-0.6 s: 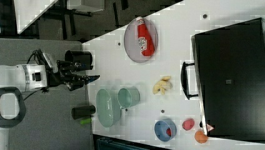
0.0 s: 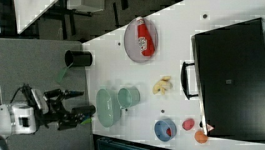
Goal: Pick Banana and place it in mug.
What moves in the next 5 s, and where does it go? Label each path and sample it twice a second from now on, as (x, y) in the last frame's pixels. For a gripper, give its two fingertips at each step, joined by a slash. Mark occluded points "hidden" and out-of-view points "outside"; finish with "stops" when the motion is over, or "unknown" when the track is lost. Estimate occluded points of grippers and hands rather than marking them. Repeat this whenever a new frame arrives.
peeled yellow toy banana: (162, 85) (162, 85) (163, 85) (164, 84) (165, 84) (147, 84) (119, 84) (97, 87) (104, 95) (115, 98) (126, 98)
black two-finger robot gripper: (84, 93)/(92, 116) (120, 90)/(129, 106) (145, 88)/(154, 99) (153, 88)/(159, 95) (161, 87)/(164, 91) (144, 88)/(147, 91) (116, 89)/(120, 92) (94, 91)/(99, 95) (100, 96)/(104, 101) (111, 97)/(115, 104) (118, 95)/(124, 105)

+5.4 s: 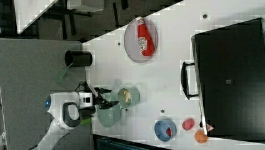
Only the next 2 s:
black two-finger robot gripper: (112, 91)/(119, 102) (99, 87)/(108, 102) (86, 83)/(97, 103) (92, 88)/(102, 108) (96, 92)/(106, 112)

